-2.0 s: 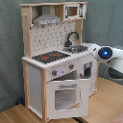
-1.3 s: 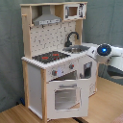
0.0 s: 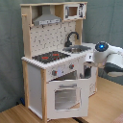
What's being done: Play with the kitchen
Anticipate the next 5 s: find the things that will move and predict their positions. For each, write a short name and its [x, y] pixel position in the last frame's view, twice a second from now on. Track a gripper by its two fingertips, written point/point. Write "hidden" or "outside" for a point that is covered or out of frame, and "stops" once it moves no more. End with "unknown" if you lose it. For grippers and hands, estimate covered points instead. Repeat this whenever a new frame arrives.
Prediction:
gripper: [91, 67]/[103, 69] [88, 68]/[100, 69] [85, 68]/[96, 69] [82, 69]/[93, 69] [79, 72]/[90, 72] [77, 75]/[87, 75] [76, 76]/[86, 76] [80, 76]/[80, 76] [79, 78]/[79, 78] [77, 81]/[77, 81] [76, 83]/[76, 83]

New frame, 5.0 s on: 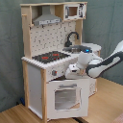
white oven door with window and gray handle: [68, 99] [68, 99] [68, 100] [69, 101] [69, 103] [69, 105] stops
gripper: [76, 83]/[76, 83] [74, 86]/[74, 86] [73, 89]/[73, 89] [73, 91]/[73, 91] [72, 93]/[72, 93] [72, 95]/[72, 95] [72, 93]/[72, 93] [67, 90]/[77, 95] [68, 88]/[78, 92] [69, 86]/[80, 90] [71, 84]/[81, 88]

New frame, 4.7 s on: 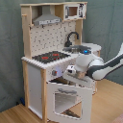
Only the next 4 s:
gripper: [70, 85]/[80, 89] [72, 83]/[82, 87] [74, 81]/[84, 84] [77, 77]/[87, 80] [80, 73]/[90, 77] [82, 70]/[93, 73] [84, 68]/[95, 70] [84, 66]/[95, 68] [83, 64]/[94, 66]

